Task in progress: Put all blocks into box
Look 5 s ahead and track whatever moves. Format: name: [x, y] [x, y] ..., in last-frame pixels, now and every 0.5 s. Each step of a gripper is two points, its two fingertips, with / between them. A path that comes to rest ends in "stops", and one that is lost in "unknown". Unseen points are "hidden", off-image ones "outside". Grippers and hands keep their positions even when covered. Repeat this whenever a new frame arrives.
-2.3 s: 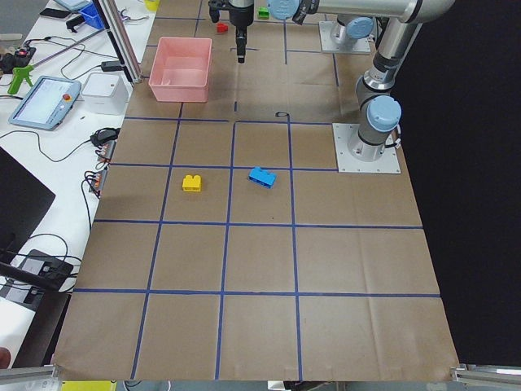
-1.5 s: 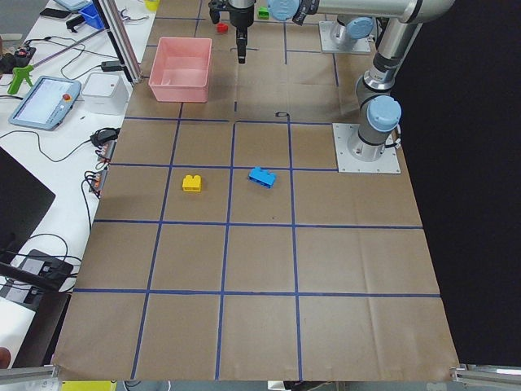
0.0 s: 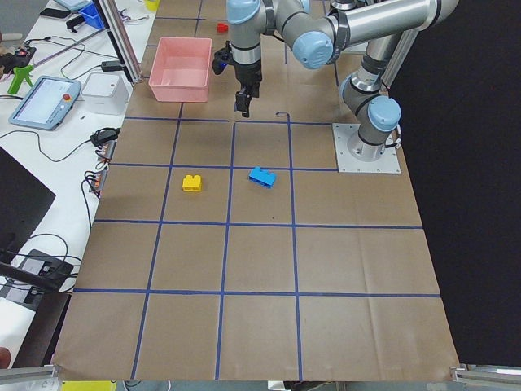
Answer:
blue block: [262, 177] [262, 177] [262, 177] [262, 177] [262, 177] [262, 177] [262, 177] [262, 177] [262, 177] [257, 172] [243, 157]
robot's left gripper: [249, 124]/[259, 106] [257, 142]/[270, 123] [253, 154]/[265, 136] [251, 164]/[262, 146] [247, 176]/[257, 159] [250, 181]/[259, 164] [253, 182]/[262, 165] [256, 184]/[265, 168] [258, 183]/[264, 171] [256, 183]/[262, 172] [245, 177]/[252, 166]
robot's right gripper: outside [258, 2]/outside [263, 8]/outside [261, 12]/[263, 4] [263, 17]/[264, 8] [264, 18]/[265, 9] [264, 17]/[265, 11] outside outside [216, 6]/[214, 1] [189, 35]/[187, 32]

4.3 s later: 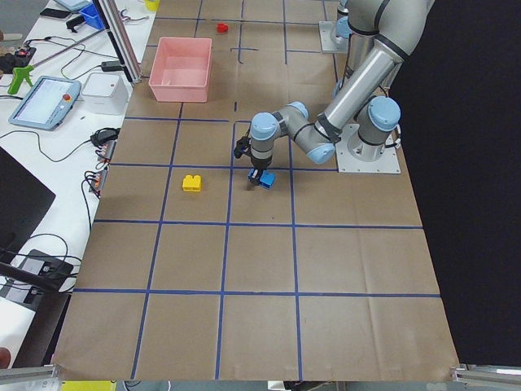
blue block: [262, 178] [248, 162] [233, 146] [218, 124] [200, 89] [182, 55] [185, 59] [189, 64] [193, 68] stops
robot's left gripper: [257, 183]/[263, 172] [250, 181]/[256, 170] [232, 161]/[238, 148] [207, 129]/[211, 116] [184, 87]/[187, 75] [180, 58]/[181, 48] [180, 67]/[180, 57] [181, 76]/[182, 66] [180, 69]/[181, 54] [178, 55]/[179, 39] [170, 89]/[174, 71]
robot's right gripper: outside [198, 26]/[196, 22] [181, 46]/[179, 44] [182, 45]/[178, 41] [196, 21]/[191, 13] [216, 5]/outside [217, 20]/[216, 9] [222, 30]/[222, 20] [223, 32]/[223, 23] [222, 30]/[222, 26] [216, 12]/[216, 8]

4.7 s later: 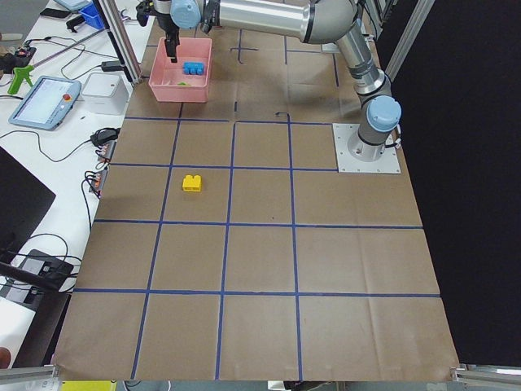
yellow block: [191, 183] [191, 183] [191, 183] [191, 183] [191, 183] [191, 183] [192, 184] [191, 181] [189, 178] [181, 139] [176, 93]
red block: hidden hidden hidden [190, 18] [182, 35] [175, 51] [200, 79] stops
robot's left gripper: [175, 61]/[177, 45] [168, 106]/[174, 87] [164, 155]/[172, 134] [170, 179]/[177, 159] [181, 191]/[187, 171] [186, 193]/[191, 174] [187, 191]/[191, 176] [188, 185]/[190, 180] [188, 180]/[188, 178] [179, 153]/[179, 151] [173, 92]/[174, 90]
robot's right gripper: [221, 27]/[221, 23] [215, 1]/outside outside [186, 29]/[184, 27] [172, 51]/[169, 48] [175, 52]/[168, 46] [178, 52]/[170, 46] [190, 28]/[184, 20] outside outside outside

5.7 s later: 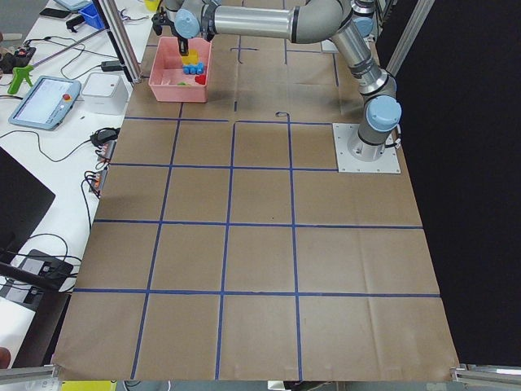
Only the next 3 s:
yellow block: [189, 57] [188, 65] [175, 76] [171, 79] stops
robot's left gripper: [188, 61]/[188, 60] [184, 67]/[184, 62] [181, 61]/[180, 46] [184, 60]/[187, 44] [212, 63]/[216, 46] [234, 65]/[238, 48] [240, 67]/[244, 50]

